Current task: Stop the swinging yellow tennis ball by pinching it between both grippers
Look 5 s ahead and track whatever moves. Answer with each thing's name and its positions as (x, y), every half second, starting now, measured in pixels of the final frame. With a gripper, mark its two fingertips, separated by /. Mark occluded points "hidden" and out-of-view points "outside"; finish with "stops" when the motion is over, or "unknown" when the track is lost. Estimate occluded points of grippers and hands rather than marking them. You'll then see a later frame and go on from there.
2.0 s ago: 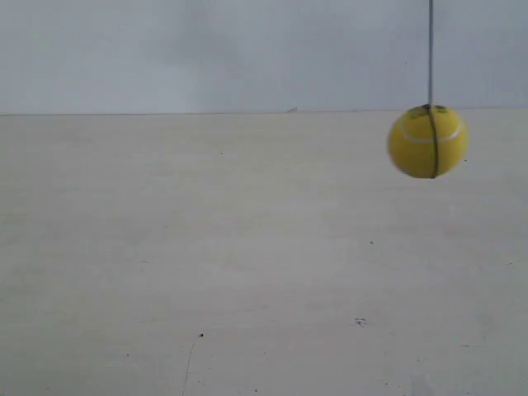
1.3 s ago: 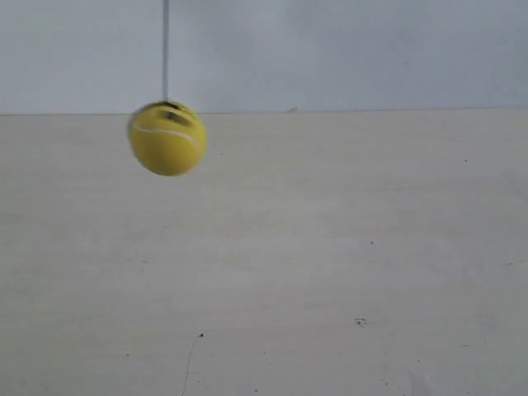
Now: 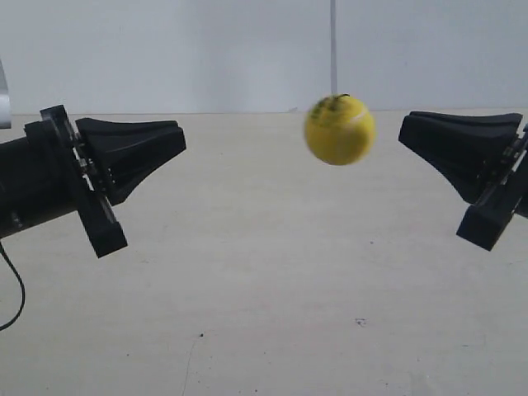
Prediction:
yellow tennis ball on string: (339, 130) (338, 113) (308, 119) (337, 119) (302, 137) (220, 189) (272, 139) (293, 158) (292, 157) (277, 173) (278, 169)
robot's left gripper: (181, 133)/(183, 136) (216, 157)/(219, 160) (209, 140)/(211, 143) (191, 121)/(194, 124) (194, 121)/(197, 124) (211, 125)/(214, 128) (224, 143)/(226, 147) (256, 165)/(258, 169) (252, 163)/(254, 167) (242, 157)/(244, 161) (243, 162)/(245, 166)
robot's right gripper: (402, 127)/(402, 127) (359, 151)/(359, 151) (367, 146)/(367, 146) (367, 145)/(367, 145) (370, 144)/(370, 144) (369, 131)/(369, 131) (335, 157)/(335, 157) (331, 165)/(331, 165) (327, 165)/(327, 165) (329, 166)/(329, 166) (323, 172)/(323, 172)

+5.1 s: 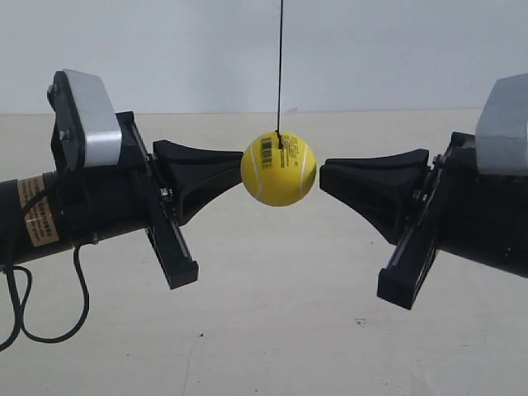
yellow tennis ball on string: (278, 168) (285, 166) (285, 165) (285, 165) (289, 166) (296, 168) (302, 169) (299, 178) (302, 183) (305, 180) (304, 188)
robot's left gripper: (244, 163)/(246, 166) (246, 163)/(249, 167) (247, 162)/(250, 166) (247, 162)/(250, 166) (247, 166)/(249, 170) (188, 112)/(192, 114) (89, 38)/(93, 39) outside outside stops
robot's right gripper: (322, 172)/(322, 172) (321, 173)/(321, 173) (321, 173)/(321, 173) (321, 173)/(321, 173) (325, 174)/(325, 174) (388, 129)/(388, 129) (470, 73)/(470, 73) outside outside stops

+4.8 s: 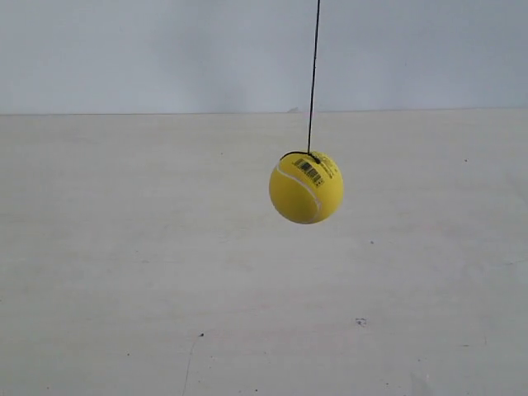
yellow tennis ball on string: (306, 187) (302, 189) (309, 180) (305, 200) (304, 201) (302, 225) (306, 226) (309, 222) (306, 234) (302, 245) (300, 272)

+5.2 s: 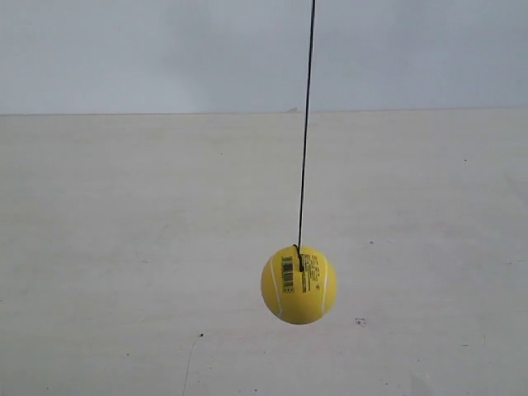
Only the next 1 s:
yellow tennis ball on string: (299, 285) (289, 273) (291, 267)

